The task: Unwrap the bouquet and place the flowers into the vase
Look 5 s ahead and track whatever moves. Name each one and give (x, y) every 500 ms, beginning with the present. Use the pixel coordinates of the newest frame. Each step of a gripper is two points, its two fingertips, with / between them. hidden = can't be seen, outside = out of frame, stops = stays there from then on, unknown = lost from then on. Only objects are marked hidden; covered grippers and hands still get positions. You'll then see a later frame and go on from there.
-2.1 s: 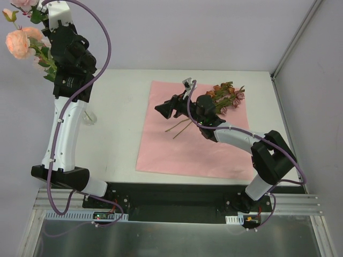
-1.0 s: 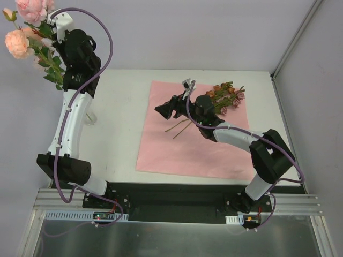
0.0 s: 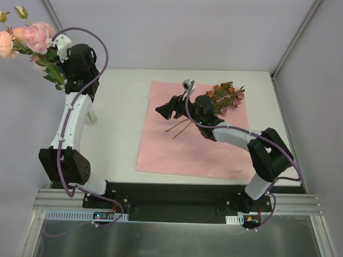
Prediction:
pink peony stem: (53, 58) (51, 64) stops
brown rose stem: (209, 104) (209, 104) (209, 104) (209, 104) (209, 104) (209, 104) (209, 104) (209, 104) (211, 100) (206, 87) (179, 80)
robot's left gripper: (60, 69)/(64, 67) (56, 84)/(77, 72) (69, 88)/(91, 77) (119, 91)/(135, 88) (158, 110)/(169, 111) (163, 113)/(173, 115) (163, 113)/(174, 115) (164, 114)/(174, 116) (165, 116)/(175, 117) (165, 118)/(176, 119) (159, 113)/(170, 113)
robot's right gripper: (156, 109)/(165, 105) (156, 109)/(165, 105) (157, 111)/(166, 108) (177, 108)/(189, 112) (197, 116)/(200, 119) (196, 116)/(198, 118) (196, 116)/(198, 118) (197, 117)/(198, 118) (201, 117)/(201, 117) (199, 106)/(199, 106) (173, 103)/(173, 103)

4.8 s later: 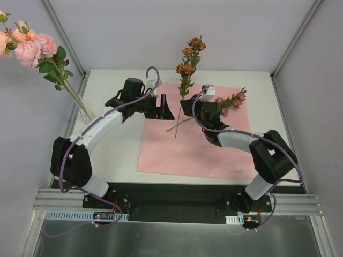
pink peony stem: (50, 65) (50, 65) (50, 65) (50, 65) (50, 65) (50, 65) (50, 65) (50, 65) (52, 62) (52, 59) (52, 58)
brown rose stem: (186, 79) (164, 83) (143, 87) (140, 89) (138, 89) (138, 92) (84, 77) (35, 71) (32, 60) stops
robot's left gripper: (163, 117)/(174, 117) (148, 109)/(161, 108) (144, 107)/(154, 106) (140, 102)/(148, 101) (139, 100)/(146, 99) (141, 98)/(142, 98) (99, 89)/(99, 89) (41, 78)/(42, 78) (36, 67)/(37, 66) (36, 68)/(37, 67) (43, 70)/(44, 69)
robot's right gripper: (181, 101)/(181, 101) (160, 107)/(160, 107) (150, 115)/(150, 115) (148, 118)/(148, 118) (148, 118)/(148, 118) (147, 121)/(148, 119) (155, 111)/(160, 105) (159, 108)/(165, 103) stops

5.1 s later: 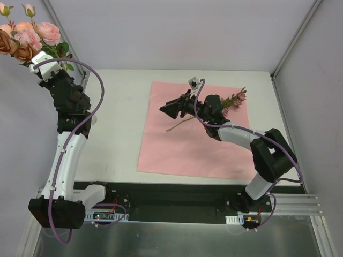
brown rose stem: (35, 60) (42, 62) (46, 66) (51, 71) (58, 78) (59, 83) stops
robot's left gripper: (44, 70)/(45, 69) (52, 72)/(53, 72) (57, 77)/(58, 76) (62, 78)/(62, 78) (66, 83)/(67, 82) (68, 86)/(69, 85) (67, 92)/(73, 89) (62, 102)/(82, 93) (90, 99)/(108, 94) (152, 96)/(166, 100) (155, 108)/(168, 111)
robot's right gripper: (160, 108)/(166, 103) (160, 108)/(166, 104) (160, 109)/(166, 104) (160, 109)/(166, 105) (160, 110)/(166, 105) (160, 110)/(166, 105) (160, 110)/(166, 105) (160, 110)/(165, 106) (161, 108)/(168, 106) (190, 109)/(203, 116) (197, 108)/(207, 117)

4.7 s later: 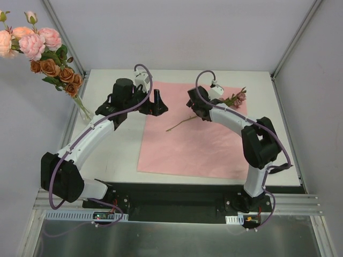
mauve rose stem: (214, 109) (214, 109) (214, 109) (214, 110) (215, 111) (215, 111) (215, 111) (215, 111) (215, 112) (205, 104) (183, 89)
robot's left gripper: (155, 104)/(168, 108) (154, 106)/(167, 110) (156, 107)/(168, 111) (156, 108)/(169, 111) (157, 109)/(169, 112) (155, 111)/(168, 113) (156, 110)/(169, 112) (155, 114)/(168, 117) (156, 115)/(168, 118) (155, 115)/(168, 117) (144, 111)/(158, 111)
robot's right gripper: (194, 104)/(206, 113) (198, 111)/(206, 119) (199, 113)/(204, 117) (200, 114)/(202, 116) (202, 115)/(202, 115) (205, 105)/(207, 107) (197, 108)/(206, 117) (200, 117)/(204, 122) (203, 120)/(203, 120) (205, 118)/(205, 118) (180, 109)/(180, 109)

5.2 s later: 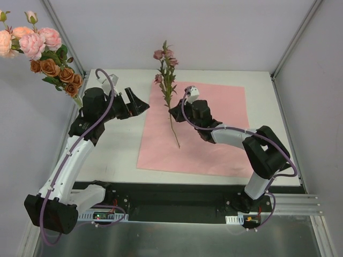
mauve rose stem: (168, 88) (143, 91) (133, 93) (128, 97) (86, 84) (48, 72) (27, 64) (27, 61) (27, 58) (29, 57) (30, 56)
robot's left gripper: (135, 108)/(149, 105) (137, 113)/(149, 108) (137, 110)/(144, 109) (136, 108)/(136, 108) (110, 98)/(111, 98) (49, 91)/(50, 91) (24, 77)/(25, 77) (29, 71)/(29, 70) (34, 73)/(35, 73) (36, 77)/(36, 76) (37, 76)/(38, 76)
robot's right gripper: (170, 110)/(170, 110) (152, 117)/(152, 117) (147, 121)/(147, 121) (143, 125)/(143, 124) (150, 120)/(155, 113) (157, 112)/(162, 107) stops

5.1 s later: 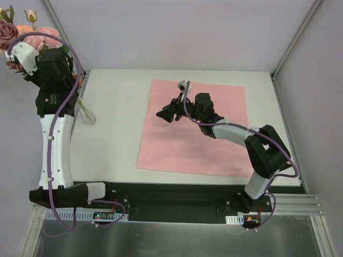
pink peony stem: (53, 61) (54, 59) (55, 58) (56, 55) (55, 53) (56, 53) (57, 49) (58, 49) stops
peach peony stem: (36, 59) (36, 57) (36, 56) (37, 54) (36, 53) (37, 53) stops
brown rose stem: (61, 83) (61, 82) (62, 81) (64, 79) (65, 78) (67, 77) (71, 74) (73, 73) stops
mauve rose stem: (31, 56) (33, 53) (35, 52) (39, 51) (42, 54) (43, 51) (49, 47) (51, 50) (52, 54) (55, 60) (59, 66)
robot's left gripper: (37, 76)/(38, 76) (40, 73)/(41, 72) (41, 72)/(41, 72) (43, 71)/(43, 70) (47, 76)/(48, 75) (45, 69)/(46, 69) (53, 67)/(54, 67) (52, 70)/(53, 69) (56, 70)/(56, 70) (62, 74)/(63, 74) (67, 82)/(68, 82)

